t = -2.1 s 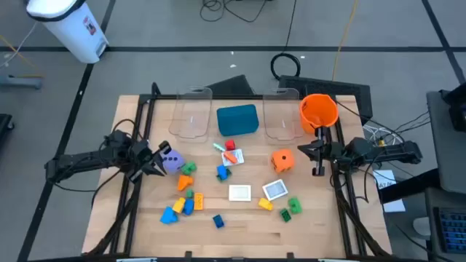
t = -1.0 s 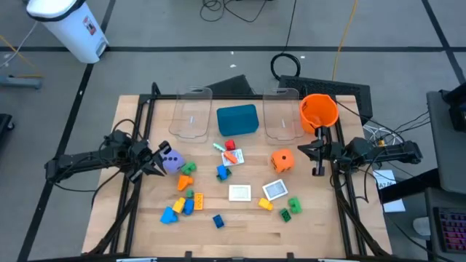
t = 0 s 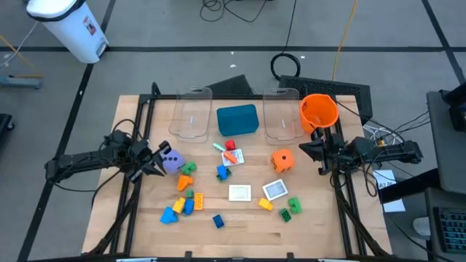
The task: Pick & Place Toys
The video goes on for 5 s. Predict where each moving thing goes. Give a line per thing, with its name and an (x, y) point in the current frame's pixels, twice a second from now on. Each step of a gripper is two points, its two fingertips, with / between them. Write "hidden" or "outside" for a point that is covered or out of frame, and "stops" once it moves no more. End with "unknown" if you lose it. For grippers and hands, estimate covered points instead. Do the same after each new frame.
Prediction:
robot's left gripper: (167, 174)/(165, 176) (169, 169)/(167, 171) (180, 142)/(179, 143) (185, 155)/(184, 157) (189, 150)/(189, 152) (191, 153)/(191, 156) (190, 147)/(190, 150) (196, 157)/(195, 160) (203, 157)/(203, 159) (201, 152)/(201, 159) (200, 151)/(199, 166)
robot's right gripper: (298, 147)/(298, 146) (284, 153)/(284, 153) (263, 154)/(263, 154) (256, 156)/(256, 155) (256, 156)/(256, 156) (256, 156)/(256, 156) (256, 156)/(256, 155) (256, 155)/(256, 154) (256, 157)/(257, 150) (255, 163)/(256, 151) (255, 164)/(256, 151)

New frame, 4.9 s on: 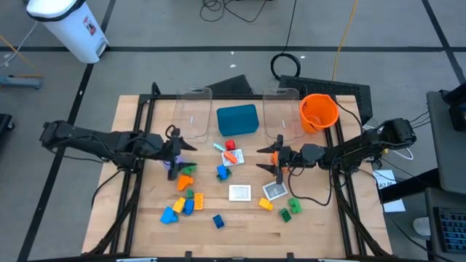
red toy brick: (230, 145) (230, 145) (230, 145) (230, 145) (230, 145) (230, 145) (230, 145) (232, 140) (229, 139) (229, 133) (231, 131)
robot's left gripper: (198, 150)/(198, 164) (207, 148)/(208, 163) (200, 137)/(201, 152) (186, 137)/(189, 152) (191, 140)/(193, 155) (196, 137)/(198, 152) (196, 132)/(199, 146) (195, 129)/(198, 143) (195, 128)/(198, 143) (197, 130)/(200, 144) (215, 133)/(216, 149)
robot's right gripper: (255, 164)/(256, 151) (254, 160)/(255, 148) (238, 148)/(239, 138) (231, 151)/(234, 142) (231, 152)/(234, 144) (231, 150)/(235, 142) (230, 148)/(233, 141) (232, 143)/(233, 141) (228, 142)/(228, 142) (232, 136)/(232, 136) (233, 135)/(233, 135)

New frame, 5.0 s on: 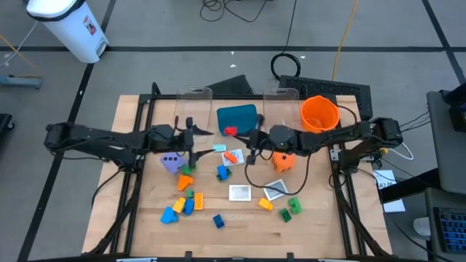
red toy brick: (231, 131) (228, 132) (226, 135) (226, 135) (225, 135) (224, 135) (221, 133) (218, 126) (217, 118) (230, 114) (233, 113)
robot's left gripper: (215, 133)/(216, 149) (219, 128)/(221, 144) (221, 130)/(222, 146) (226, 127)/(227, 143) (231, 129)/(232, 141) (231, 133)/(231, 140) (221, 127)/(222, 134) (212, 116)/(214, 123) (218, 116)/(220, 122) (231, 111)/(232, 118) (232, 111)/(232, 117)
robot's right gripper: (233, 135)/(233, 135) (231, 137)/(231, 137) (230, 139)/(230, 139) (230, 138)/(230, 138) (230, 139)/(230, 139) (230, 140)/(230, 138) (230, 144)/(230, 134) (234, 153)/(234, 143) (239, 157)/(239, 148) (240, 152)/(241, 143) (251, 141)/(253, 132)

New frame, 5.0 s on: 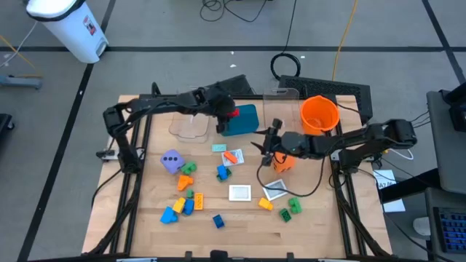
robot's left gripper: (232, 111)/(232, 117) (229, 115)/(230, 121) (228, 111)/(228, 118) (227, 113)/(227, 120) (224, 114)/(224, 121) (223, 110)/(223, 117) (223, 107)/(224, 116) (233, 109)/(234, 117) (220, 114)/(220, 120) (199, 151)/(198, 157) (190, 164)/(190, 171)
robot's right gripper: (251, 141)/(253, 132) (252, 138)/(254, 129) (251, 133)/(254, 124) (251, 131)/(255, 122) (251, 128)/(255, 120) (251, 129)/(255, 120) (252, 129)/(255, 121) (252, 130)/(256, 122) (255, 133)/(259, 126) (252, 152)/(253, 143) (252, 153)/(253, 144)

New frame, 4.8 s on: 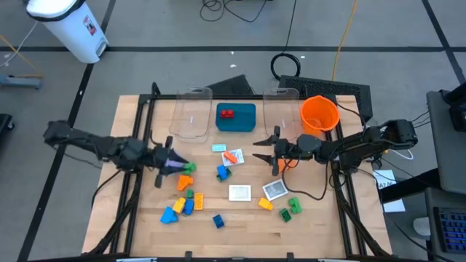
robot's left gripper: (190, 163)/(189, 169) (192, 168)/(191, 174) (200, 170)/(199, 176) (209, 176)/(207, 185) (214, 173)/(213, 186) (214, 162)/(215, 174) (215, 163)/(216, 175) (223, 164)/(223, 176) (222, 163)/(224, 174) (221, 165)/(223, 174) (222, 172)/(223, 173)
robot's right gripper: (252, 153)/(253, 144) (252, 157)/(252, 148) (252, 159)/(253, 150) (255, 174)/(254, 165) (257, 180)/(257, 171) stops

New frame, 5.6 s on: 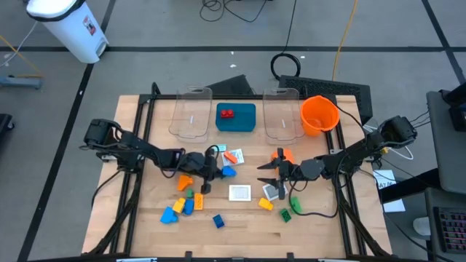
blue toy brick: (229, 172) (237, 175) (239, 172) (241, 170) (242, 167) (242, 166) (244, 162) (245, 158) hidden hidden hidden
robot's left gripper: (226, 176)/(226, 176) (234, 178)/(234, 178) (237, 175)/(236, 175) (238, 172)/(238, 173) (239, 171)/(238, 172) (239, 171)/(238, 174) (239, 167)/(235, 175) (234, 161)/(232, 169) (216, 147)/(216, 157) (212, 161)/(212, 171) (209, 167)/(209, 177)
robot's right gripper: (257, 178)/(257, 169) (255, 185)/(254, 175) (241, 184)/(240, 175) (238, 173)/(239, 165) (239, 167)/(240, 160) (239, 166)/(240, 160) (240, 162)/(242, 156) (242, 159)/(244, 153) (244, 146)/(247, 139) (240, 117)/(241, 110) (243, 112)/(243, 106)

